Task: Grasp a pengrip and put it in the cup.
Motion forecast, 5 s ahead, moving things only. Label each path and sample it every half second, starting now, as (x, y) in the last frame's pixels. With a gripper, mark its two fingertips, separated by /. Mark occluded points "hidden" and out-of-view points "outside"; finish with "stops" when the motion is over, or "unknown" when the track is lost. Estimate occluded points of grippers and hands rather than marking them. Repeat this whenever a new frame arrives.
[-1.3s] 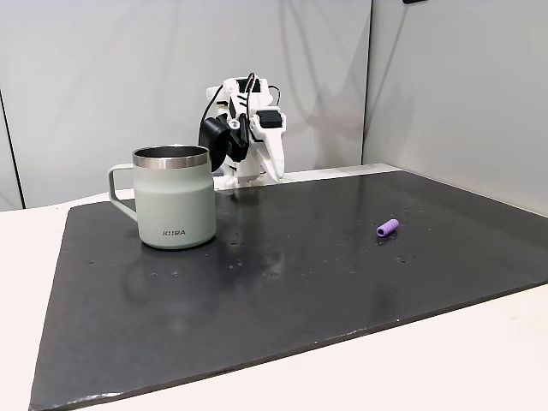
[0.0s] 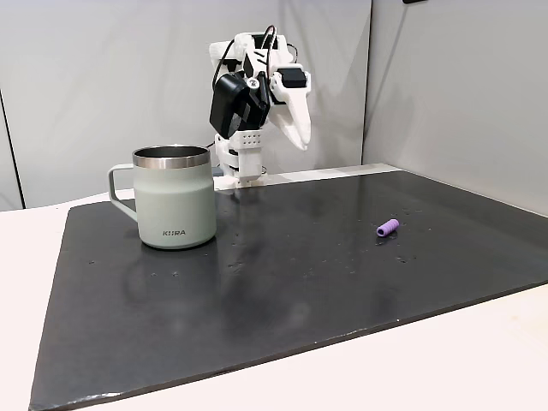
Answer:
purple pen grip: (388, 228) (388, 228) (388, 228) (388, 228) (388, 228) (388, 227) (392, 207) (401, 163) (294, 110) (201, 80) (163, 101)
white robot gripper: (304, 149)/(307, 144) (336, 166)/(341, 162) (364, 184)/(372, 180) (379, 202)/(388, 201) (382, 215)/(401, 218) (379, 225)/(401, 231) (382, 209)/(399, 214) (393, 163)/(406, 166) (290, 109)/(293, 112) (202, 78)/(198, 80) (165, 99)/(160, 103)

